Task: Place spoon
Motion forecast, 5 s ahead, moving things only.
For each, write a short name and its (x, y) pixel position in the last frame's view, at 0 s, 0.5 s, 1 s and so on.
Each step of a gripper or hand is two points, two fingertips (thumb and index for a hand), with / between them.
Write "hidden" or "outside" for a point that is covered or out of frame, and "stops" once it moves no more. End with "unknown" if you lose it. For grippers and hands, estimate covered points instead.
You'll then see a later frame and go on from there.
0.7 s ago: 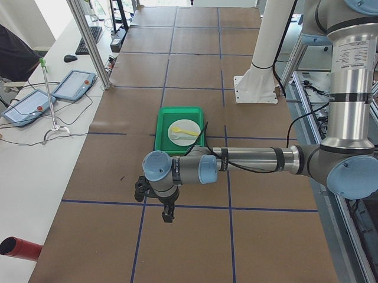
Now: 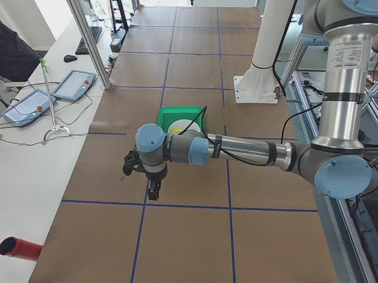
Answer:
yellow plastic spoon: (184, 131) (184, 131) (184, 131) (184, 131) (184, 131) (184, 131) (184, 131) (184, 131) (185, 128) (186, 124) (186, 121)
human hand on the left: outside outside (52, 48)/(55, 52) (41, 38)/(45, 42) (25, 23)/(30, 28) outside outside outside outside (29, 44)/(34, 45) outside
human hand on the right: outside outside (69, 4)/(73, 5) (59, 20)/(63, 23) (44, 41)/(48, 47) outside outside outside outside (38, 41)/(38, 45) (45, 34)/(45, 38)
robot's left gripper: (157, 196)/(163, 176) (163, 150)/(168, 134) (172, 125)/(174, 112) (176, 128)/(178, 116) (178, 133)/(179, 124) (180, 134)/(181, 126) (182, 134)/(183, 126) (183, 134)/(184, 128) (183, 133)/(184, 130) (185, 129)/(185, 127) (183, 119)/(184, 117)

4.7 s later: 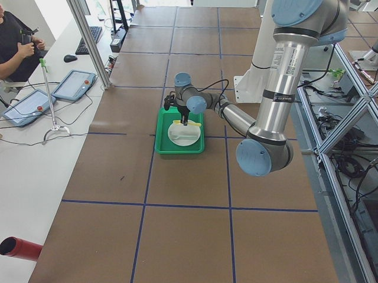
yellow plastic spoon: (187, 123) (185, 119) (183, 116) (181, 113) (182, 115) (182, 117) hidden hidden hidden hidden (182, 117)
human hand on the right: (38, 41)/(38, 45) (50, 29)/(50, 32) (61, 18)/(63, 19) (68, 10)/(72, 11) (55, 29)/(58, 32) (43, 47)/(45, 52) outside outside outside outside outside
robot's left gripper: (185, 125)/(186, 123) (182, 114)/(182, 113) (179, 112)/(179, 110) (181, 116)/(181, 114) (181, 117)/(182, 114) (179, 114)/(180, 105) (164, 109)/(167, 96) (141, 135)/(149, 122) (153, 200)/(161, 181) (166, 216)/(172, 195) (167, 217)/(173, 196)

